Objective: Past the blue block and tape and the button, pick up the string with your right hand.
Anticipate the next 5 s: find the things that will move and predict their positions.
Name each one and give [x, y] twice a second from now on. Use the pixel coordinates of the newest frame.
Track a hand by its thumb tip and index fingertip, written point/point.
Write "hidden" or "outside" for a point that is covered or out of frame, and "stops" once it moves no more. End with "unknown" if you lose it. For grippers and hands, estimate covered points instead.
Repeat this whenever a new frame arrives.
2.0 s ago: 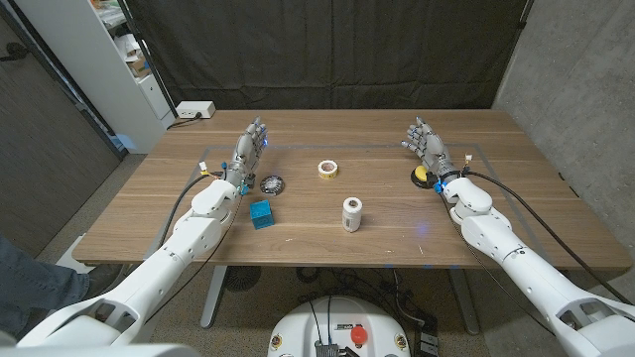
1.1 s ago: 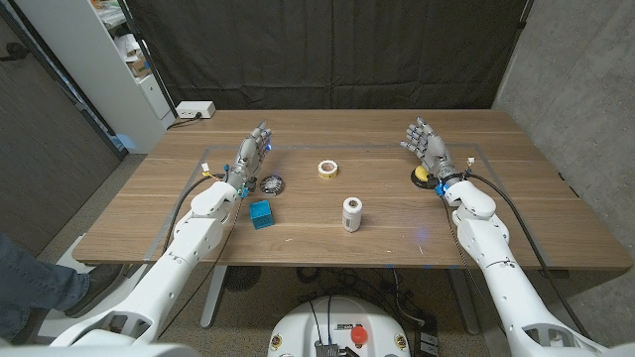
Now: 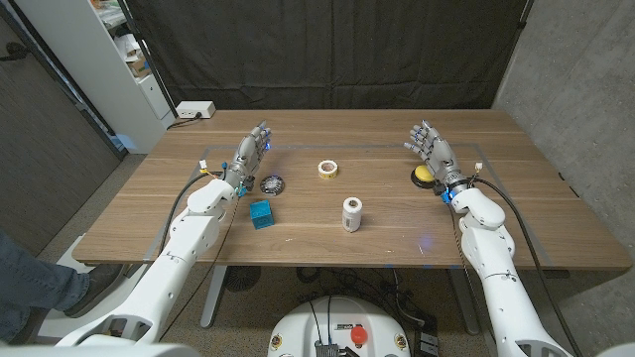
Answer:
right robot hand: [423, 143]/[424, 121] [425, 146]/[426, 123] [425, 149]/[426, 126] [423, 153]/[425, 130] [419, 158]/[420, 134] [415, 161]/[414, 137] [411, 163]/[409, 139] [407, 167]/[405, 141] [403, 170]/[401, 145] [398, 172]/[396, 147] [393, 174]/[392, 149]

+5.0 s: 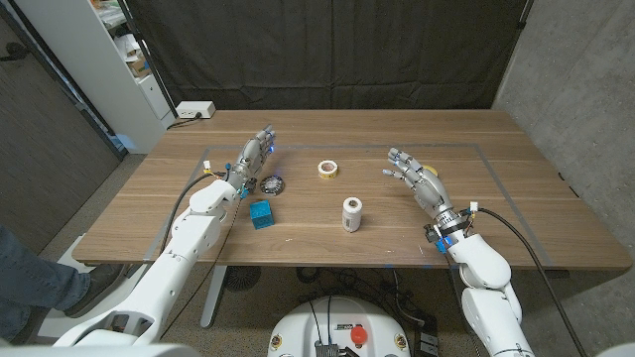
right robot hand: [393, 174]/[392, 149] [383, 175]/[386, 151] [373, 178]/[380, 152] [366, 184]/[376, 155] [359, 191]/[371, 157] [352, 196]/[366, 160] [347, 202]/[363, 164] [344, 206]/[361, 168] [343, 210]/[359, 171] [341, 214]/[358, 175] [338, 220]/[355, 179]

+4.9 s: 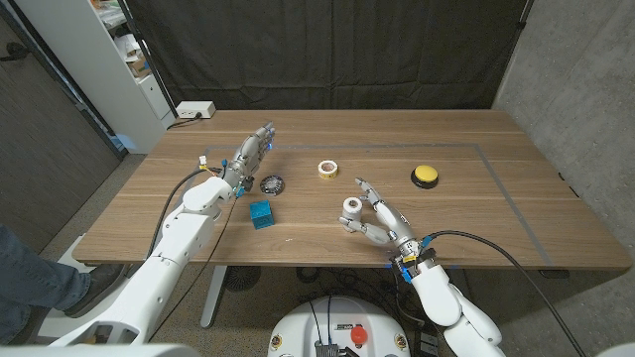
right robot hand: [338, 219]/[355, 178] [336, 221]/[352, 181] [334, 219]/[349, 181] [333, 217]/[346, 182] [332, 215]/[343, 183] [334, 215]/[343, 190] [335, 215]/[343, 197] [337, 215]/[343, 202] [338, 213]/[346, 201] [337, 210]/[348, 198] [338, 206]/[350, 192]

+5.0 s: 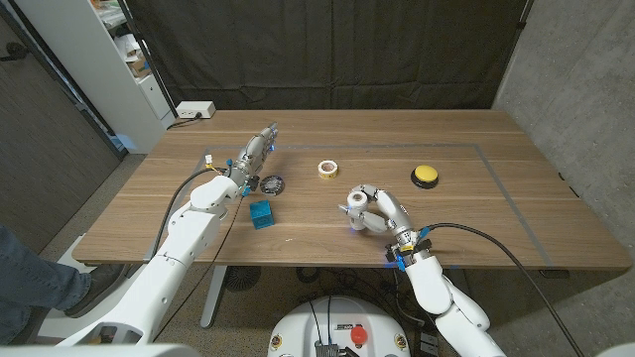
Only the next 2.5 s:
white spool of string: [357, 210] [358, 204] [359, 197] [360, 190] [362, 180] [365, 172]
right robot hand: [338, 206]/[350, 192] [338, 199]/[351, 185] [338, 192]/[352, 178] [339, 184]/[353, 169] [340, 175]/[355, 160] [342, 165]/[358, 150]

